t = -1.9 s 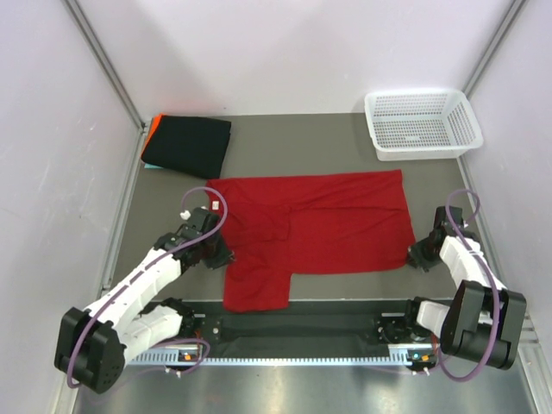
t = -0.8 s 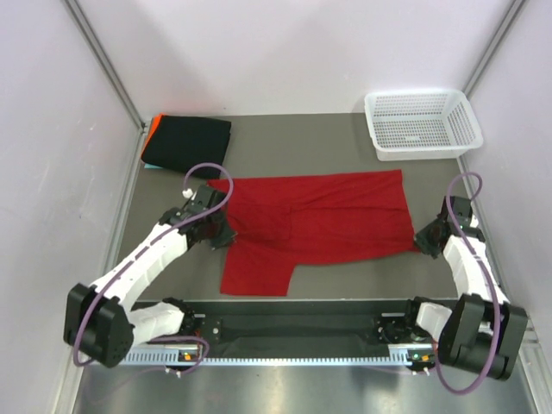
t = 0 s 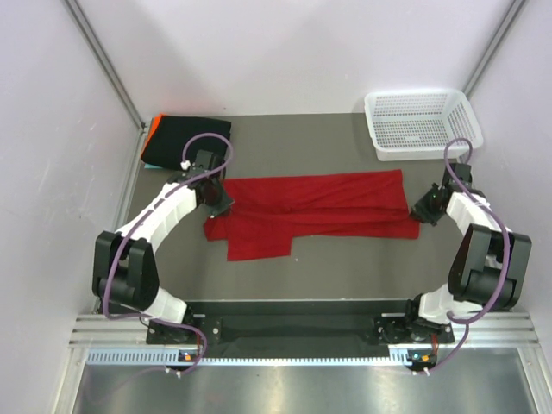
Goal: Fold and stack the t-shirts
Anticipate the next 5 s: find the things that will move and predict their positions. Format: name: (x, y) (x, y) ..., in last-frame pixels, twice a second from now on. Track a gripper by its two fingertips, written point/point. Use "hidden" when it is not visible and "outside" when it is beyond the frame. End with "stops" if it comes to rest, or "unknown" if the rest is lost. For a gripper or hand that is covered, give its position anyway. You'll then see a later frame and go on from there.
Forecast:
robot's left gripper: (228, 212)/(228, 212) (224, 210)/(224, 210) (224, 212)/(224, 212) (223, 210)/(223, 210) (217, 210)/(221, 209) (202, 215)/(209, 212) (210, 240)/(220, 234) (213, 239)/(220, 234) (211, 233)/(211, 233) (205, 238)/(209, 237) (208, 235)/(215, 232)
robot's right gripper: (411, 216)/(411, 216) (403, 209)/(403, 209) (400, 206)/(404, 209) (404, 203)/(410, 207) (403, 220)/(408, 224) (404, 220)/(410, 225) (399, 229)/(404, 235) (400, 228)/(406, 234) (404, 230)/(404, 230) (405, 232)/(406, 233) (392, 216)/(402, 223)

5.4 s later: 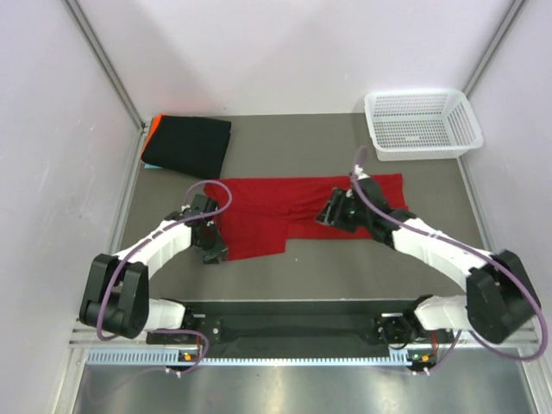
robot's left gripper: (219, 261)/(225, 258) (222, 260)/(228, 257) (217, 258)/(222, 255) (227, 252)/(227, 252) (229, 214)/(229, 214) (233, 194)/(233, 194) (241, 177)/(241, 177) (246, 172)/(246, 172) (244, 181)/(244, 181) (244, 185)/(244, 185) (238, 185)/(238, 185)
robot's right gripper: (317, 218)/(329, 222) (286, 249)/(298, 250) (275, 245)/(285, 245) (280, 245)/(280, 245) (282, 228)/(282, 228) (280, 203)/(280, 203) (283, 194)/(283, 194) (283, 190)/(283, 190) (283, 194)/(287, 195) (284, 195)/(284, 195) (288, 201)/(288, 201)

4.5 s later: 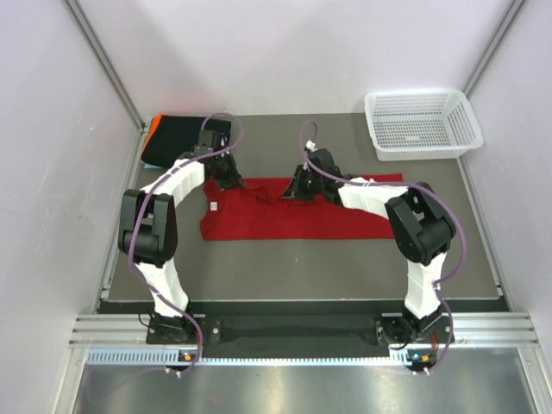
red t-shirt: (306, 208) (306, 208) (306, 208) (306, 208) (306, 208) (306, 208) (306, 208) (306, 208) (306, 208) (307, 208) (324, 215)
robot's left gripper: (244, 185)/(244, 185) (237, 185)/(237, 185) (234, 190)/(234, 190) (230, 211)/(230, 211) (222, 201)/(227, 199) (229, 201)/(233, 200) (218, 202)/(222, 200) (207, 214)/(214, 210) (210, 235)/(216, 231) (201, 230)/(207, 226) (201, 221)/(208, 216)
robot's right gripper: (284, 195)/(284, 195) (289, 202)/(289, 202) (293, 204)/(293, 204) (294, 216)/(294, 216) (292, 211)/(294, 211) (283, 204)/(284, 204) (294, 198)/(298, 199) (382, 204)/(392, 212) (402, 221)/(412, 230) (405, 230)/(411, 236) (428, 243)/(428, 243)

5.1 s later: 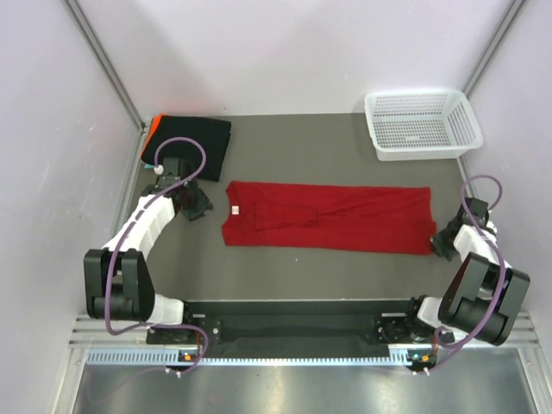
red t-shirt: (330, 217) (331, 217) (331, 217) (331, 210) (331, 208) (331, 208) (331, 208) (331, 208) (333, 207) (340, 198) (343, 195)
robot's left gripper: (205, 214)/(212, 208) (228, 198)/(235, 194) (240, 188)/(242, 188) (250, 159)/(250, 159) (265, 130)/(266, 129) (234, 127)/(239, 120) (218, 202)/(224, 197) (229, 207)/(234, 201) (236, 194)/(236, 194) (256, 154)/(256, 154) (265, 144)/(265, 144)
robot's right gripper: (435, 250)/(435, 250) (436, 225)/(445, 238) (398, 206)/(409, 217) (366, 196)/(378, 206) (352, 185)/(365, 194) (340, 197)/(354, 203) (341, 198)/(355, 205) (339, 203)/(353, 210) (339, 203)/(353, 210) (336, 196)/(351, 202) (331, 194)/(345, 200)

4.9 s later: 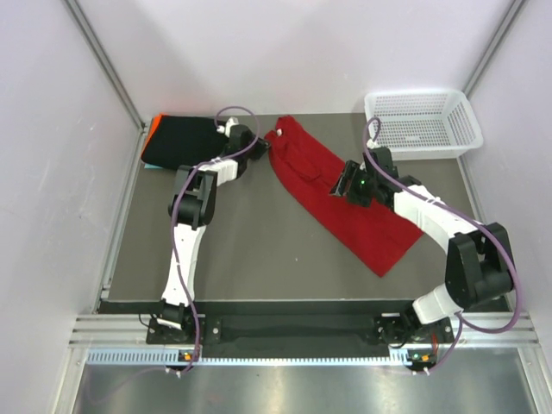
red t-shirt: (344, 195) (340, 194) (339, 194) (339, 194) (339, 194) (339, 194) (338, 195) (330, 201) (317, 211) (312, 213) (312, 213)
robot's left gripper: (269, 144)/(269, 144) (250, 149)/(250, 149) (239, 156)/(246, 149) (289, 196)/(299, 191) (317, 231)/(326, 226) (329, 229)/(334, 226) (331, 228)/(331, 228) (312, 239)/(312, 239) (286, 245)/(286, 245) (260, 231)/(274, 227) (241, 184)/(250, 179)
robot's right gripper: (331, 193)/(346, 199) (332, 192)/(347, 198) (332, 192)/(347, 198) (358, 183)/(373, 190) (370, 191)/(386, 198) (369, 197)/(385, 203) (367, 199)/(383, 206) (365, 204)/(381, 210) (364, 220)/(380, 225) (356, 228)/(372, 233) (354, 224)/(369, 229)

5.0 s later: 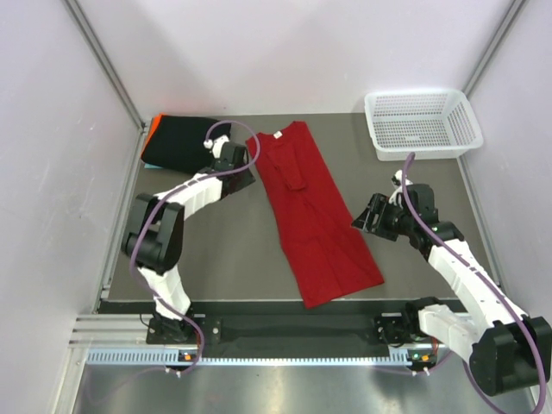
red t-shirt: (312, 213) (311, 211) (306, 205) (304, 203) (304, 203) (304, 203) (304, 203) (303, 203) (299, 205) stops
robot's left gripper: (243, 183)/(251, 179) (259, 170)/(264, 167) (264, 151)/(264, 151) (252, 166)/(257, 163) (277, 218)/(284, 217) (267, 265)/(277, 264) (270, 271)/(281, 268) (280, 271)/(280, 271) (263, 277)/(263, 277) (254, 279)/(263, 278) (258, 284)/(266, 284)
robot's right gripper: (354, 223)/(369, 228) (354, 224)/(369, 229) (352, 224)/(367, 230) (358, 238)/(360, 238) (355, 267)/(355, 267) (361, 264)/(364, 265) (357, 262)/(370, 265) (353, 264)/(369, 267) (330, 276)/(349, 277) (332, 275)/(349, 276) (337, 280)/(351, 281)

